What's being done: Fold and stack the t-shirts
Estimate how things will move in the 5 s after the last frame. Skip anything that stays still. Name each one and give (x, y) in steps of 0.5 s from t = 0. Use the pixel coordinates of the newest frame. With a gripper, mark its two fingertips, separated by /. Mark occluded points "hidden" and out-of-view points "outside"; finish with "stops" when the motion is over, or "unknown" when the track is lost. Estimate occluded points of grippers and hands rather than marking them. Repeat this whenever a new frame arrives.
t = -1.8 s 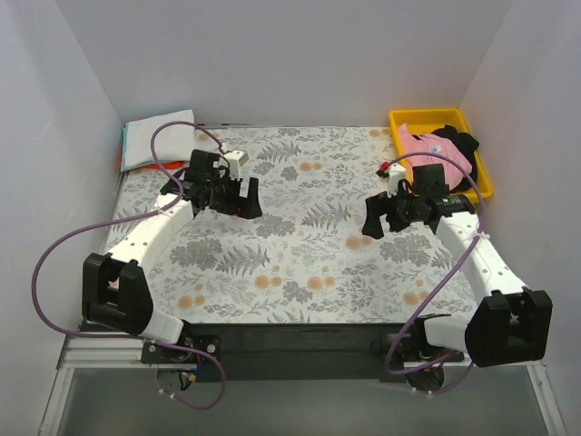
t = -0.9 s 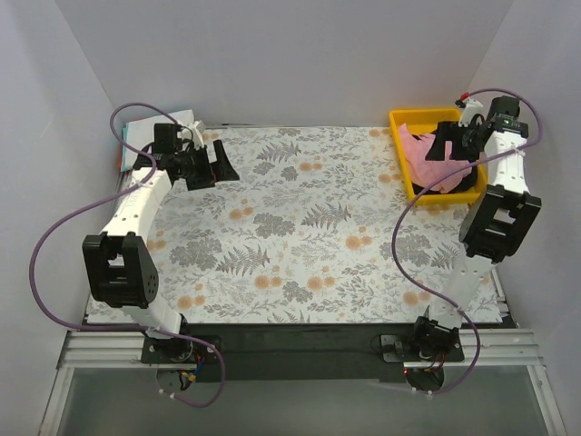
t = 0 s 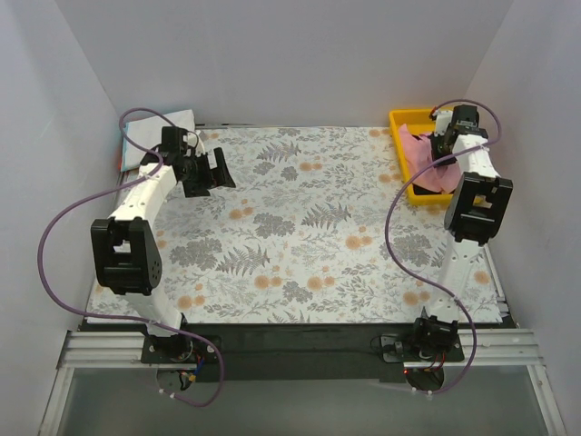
pink t-shirt: (434, 160) (422, 129) (385, 126) (322, 194) (279, 262) (278, 263) (279, 265) (293, 263) stops
robot's left gripper: (210, 194)/(235, 185) (207, 188)/(233, 180) (194, 170)/(218, 160) (194, 167)/(218, 156) (197, 187)/(219, 192) (197, 256)/(213, 262) (206, 269)/(212, 273) (223, 230)/(229, 231) (221, 241)/(227, 241) (222, 247)/(228, 246) (221, 247)/(227, 246)
robot's right gripper: (437, 165)/(437, 165) (453, 74)/(453, 74) (406, 11)/(406, 11) (385, 29)/(385, 29) (369, 185)/(391, 165) (315, 249)/(319, 227) (330, 250)/(332, 241) (325, 240)/(327, 228) (293, 278)/(291, 262) (299, 271)/(297, 264) (311, 222)/(312, 218)

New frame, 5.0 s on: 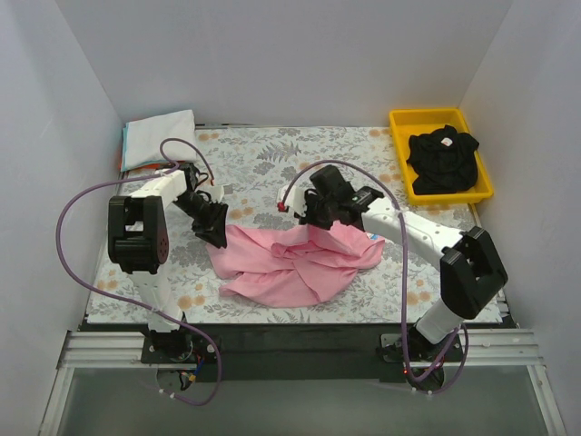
robot's left gripper: (221, 247)/(227, 247) (220, 245)/(226, 245) (221, 245)/(227, 245) (220, 252)/(227, 251) (221, 251)/(227, 251) (221, 253)/(227, 252) (218, 253)/(224, 252) (218, 252)/(224, 251) (200, 236)/(210, 234) (214, 226)/(222, 228) (224, 235)/(227, 237)
robot's right gripper: (309, 221)/(309, 221) (312, 242)/(312, 230) (311, 279)/(305, 265) (314, 274)/(307, 262) (307, 259)/(303, 248) (308, 262)/(304, 254) (310, 268)/(305, 259) (299, 266)/(296, 261) (295, 244)/(295, 244) (314, 216)/(314, 216) (342, 196)/(342, 196)

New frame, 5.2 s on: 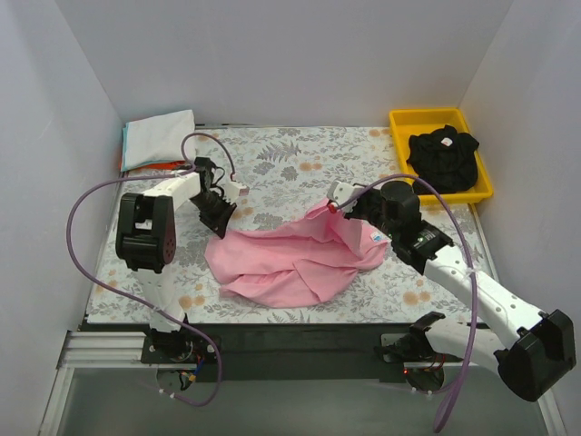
pink t-shirt: (295, 256) (303, 215) (309, 158) (286, 216) (285, 256) (288, 255) (286, 258) (286, 267) (285, 271) stops
robot's left gripper: (222, 236)/(223, 237) (219, 158)/(221, 158) (171, 95)/(174, 96) (126, 67)/(130, 68) (208, 161)/(209, 162) (224, 187)/(225, 188) (217, 182)/(218, 183) (211, 194)/(212, 196) (208, 219)/(209, 221) (209, 228)/(209, 229) (208, 233)/(211, 240)
robot's right gripper: (351, 186)/(351, 186) (389, 110)/(389, 110) (464, 59)/(464, 59) (499, 34)/(499, 34) (369, 136)/(369, 136) (352, 154)/(352, 154) (358, 144)/(358, 144) (357, 185)/(357, 185) (355, 215)/(355, 215) (357, 239)/(357, 239) (359, 247)/(359, 246)

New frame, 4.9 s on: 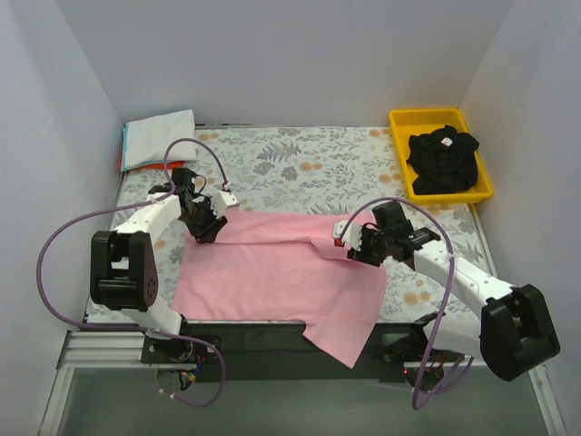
pink t-shirt: (285, 272) (285, 272) (285, 272) (285, 272) (285, 272) (285, 272) (285, 272) (288, 266) (287, 228) (286, 222) (286, 222)
robot's left gripper: (210, 231)/(215, 241) (264, 221)/(269, 227) (257, 217)/(264, 219) (252, 220)/(259, 222) (251, 221)/(258, 222) (249, 222)/(256, 224) (223, 219)/(232, 220) (215, 232)/(223, 232) (218, 190)/(226, 190) (204, 192)/(214, 193) (200, 234)/(210, 239)
robot's right gripper: (359, 257)/(361, 244) (351, 251)/(352, 241) (322, 270)/(321, 261) (322, 263)/(324, 252) (321, 247)/(322, 246) (320, 250)/(320, 250) (340, 241)/(343, 234) (356, 229)/(359, 224) (353, 190)/(361, 182) (353, 206)/(359, 189) (356, 279)/(359, 263)

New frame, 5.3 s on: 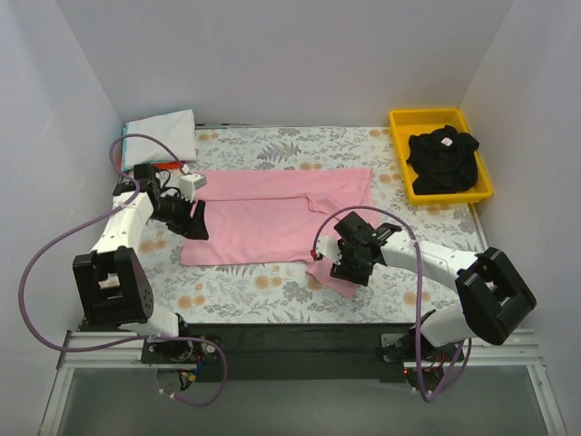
pink t-shirt: (286, 222) (286, 222) (286, 222) (286, 222) (286, 222) (286, 222) (290, 228) (288, 221) (285, 210) stops
robot's left gripper: (198, 232)/(209, 237) (197, 254)/(205, 261) (194, 267)/(197, 275) (193, 263)/(195, 270) (194, 251)/(196, 259) (194, 263)/(195, 271) (195, 268)/(195, 270) (197, 236)/(197, 237) (199, 207)/(199, 208) (200, 208)/(201, 209) (197, 204)/(202, 211)
robot's right gripper: (355, 282)/(358, 265) (356, 272)/(356, 272) (356, 272)/(356, 272) (358, 273)/(358, 273) (358, 274)/(358, 274) (358, 276)/(358, 276) (358, 280)/(358, 280) (361, 255)/(361, 255) (360, 214)/(360, 214) (354, 203)/(354, 203) (356, 213)/(360, 195)

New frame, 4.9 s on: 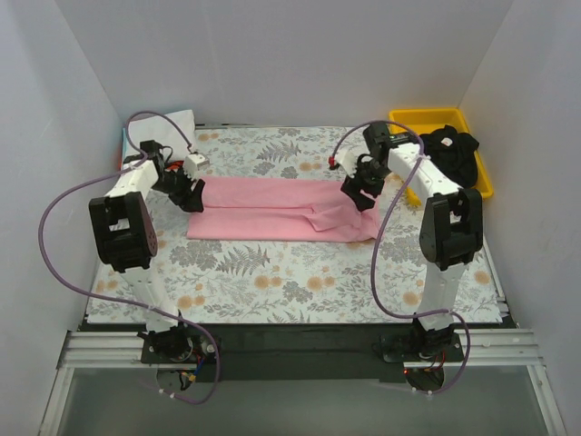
robot's left gripper: (195, 201)/(203, 210) (193, 218)/(206, 221) (194, 223)/(206, 224) (193, 231)/(203, 232) (199, 214)/(211, 216) (281, 220)/(290, 224) (302, 233)/(314, 232) (313, 233)/(323, 231) (319, 232)/(324, 231) (324, 223)/(325, 223) (318, 220)/(320, 220)
robot's right gripper: (360, 210)/(366, 193) (371, 232)/(382, 227) (373, 231)/(377, 230) (381, 238)/(381, 238) (382, 242)/(383, 241) (371, 217)/(376, 215) (365, 226)/(371, 226) (364, 228)/(370, 228) (366, 228)/(366, 228) (360, 218)/(360, 218) (351, 208)/(352, 209)

